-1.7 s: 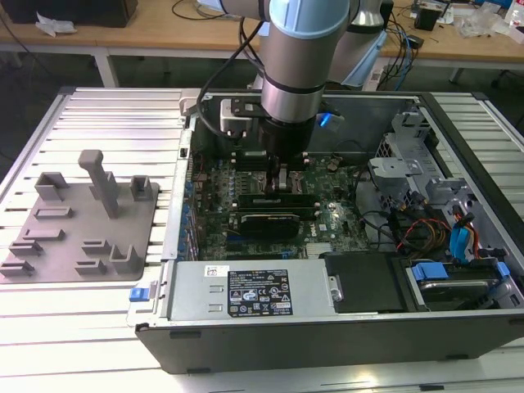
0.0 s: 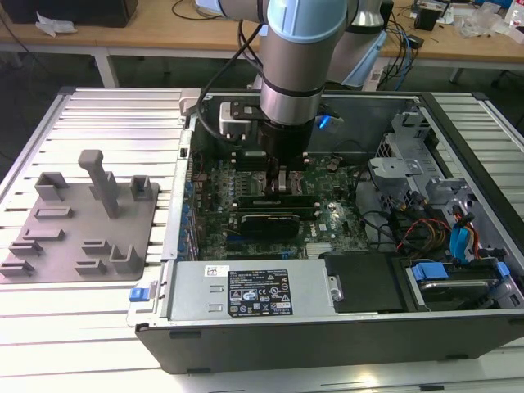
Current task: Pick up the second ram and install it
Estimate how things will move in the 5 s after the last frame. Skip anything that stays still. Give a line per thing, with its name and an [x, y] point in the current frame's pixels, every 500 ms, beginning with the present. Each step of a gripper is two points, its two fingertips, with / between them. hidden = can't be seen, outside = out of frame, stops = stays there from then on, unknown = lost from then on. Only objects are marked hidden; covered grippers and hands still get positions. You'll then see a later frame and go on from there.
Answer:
gripper: [265, 210]/[265, 210] [265, 210]/[265, 210] [265, 212]/[265, 212] [264, 213]/[264, 213] [264, 213]/[264, 214] [265, 203]/[266, 207] [274, 201]/[274, 205] stops

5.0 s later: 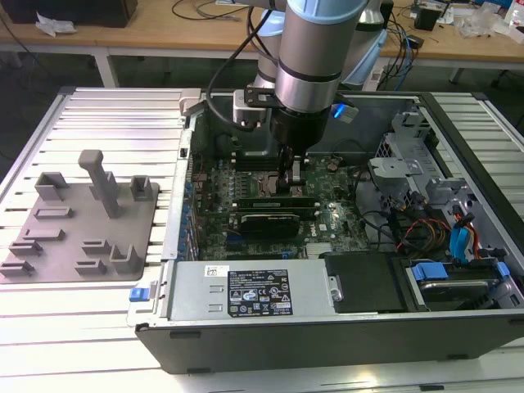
gripper: [276, 203]/[276, 203] [276, 203]/[276, 203] [281, 203]/[281, 203] [290, 203]/[290, 203] [296, 203]/[296, 203] [306, 203]/[306, 203] [306, 206]/[306, 206] stops

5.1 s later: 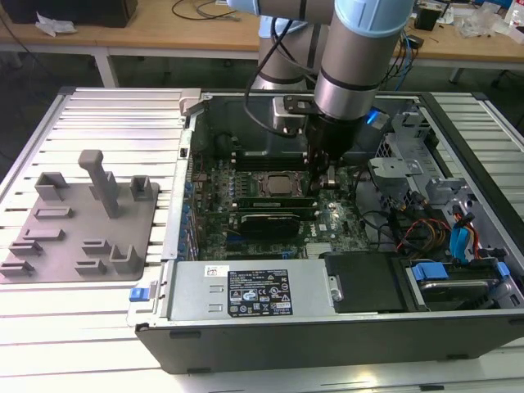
gripper: [306, 206]/[306, 206] [306, 203]/[306, 203] [300, 203]/[300, 203] [281, 203]/[281, 203] [264, 203]/[264, 203] [256, 205]/[256, 205] [254, 208]/[254, 208] stops

